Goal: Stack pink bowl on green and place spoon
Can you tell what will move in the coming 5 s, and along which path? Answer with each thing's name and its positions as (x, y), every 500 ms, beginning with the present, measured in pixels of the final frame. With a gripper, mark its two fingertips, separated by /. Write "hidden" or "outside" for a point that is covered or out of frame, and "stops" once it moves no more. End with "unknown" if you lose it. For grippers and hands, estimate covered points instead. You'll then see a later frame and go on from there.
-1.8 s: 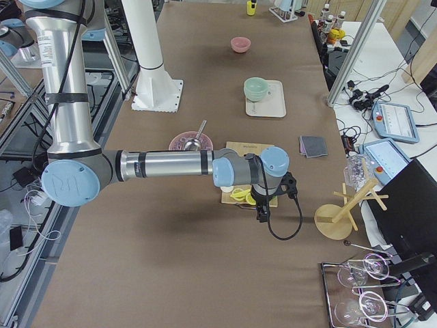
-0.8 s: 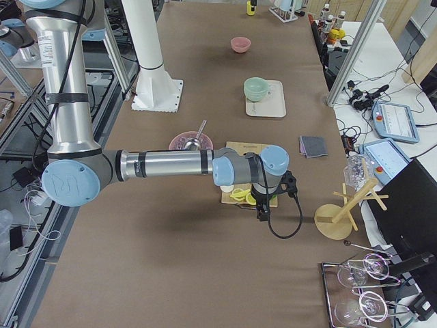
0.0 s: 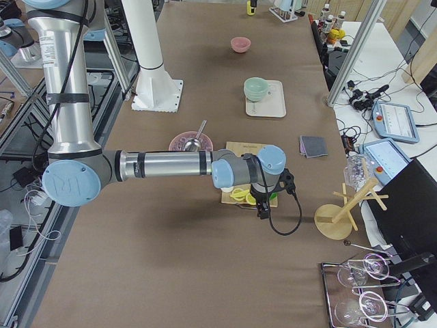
small pink bowl: (240, 44) (240, 44) (240, 44) (240, 44) (240, 44) (243, 46) (251, 49) (259, 53) (261, 61) (259, 73) (257, 82)
right gripper: (264, 219)/(264, 215) (264, 220)/(264, 216) (265, 220)/(265, 216) (266, 208)/(266, 203) (267, 196)/(267, 191) (266, 186)/(266, 182) (263, 182)/(263, 177) (259, 178)/(260, 172) (257, 175)/(259, 169) (257, 171)/(258, 167) (259, 166)/(260, 164)
left gripper: (253, 13)/(253, 11) (253, 14)/(253, 12) (252, 15)/(252, 13) (249, 25)/(249, 23) (245, 35)/(245, 33) (245, 43)/(245, 40) (252, 46)/(252, 44) (259, 49)/(260, 47) (262, 57)/(263, 55) (262, 68)/(263, 66) (263, 75)/(263, 73)

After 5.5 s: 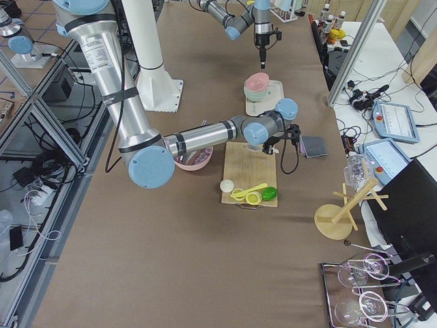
white spoon: (259, 149) (263, 100) (261, 87) (258, 77) (255, 80) (252, 84) (249, 87) stops
right gripper: (267, 154)/(268, 152) (268, 107)/(269, 105) (263, 91)/(265, 89) (259, 78)/(260, 77) (264, 115)/(265, 112) (270, 151)/(270, 148) (276, 188)/(275, 184) (271, 209)/(271, 205) (267, 228)/(267, 224) (269, 223)/(269, 219) (271, 218)/(271, 214)
left gripper: (263, 69)/(263, 66) (258, 33)/(259, 31) (255, 28)/(256, 26) (252, 27)/(253, 24) (252, 22)/(252, 20) (251, 18)/(252, 15) (251, 13)/(251, 11) (247, 12)/(248, 10) stops

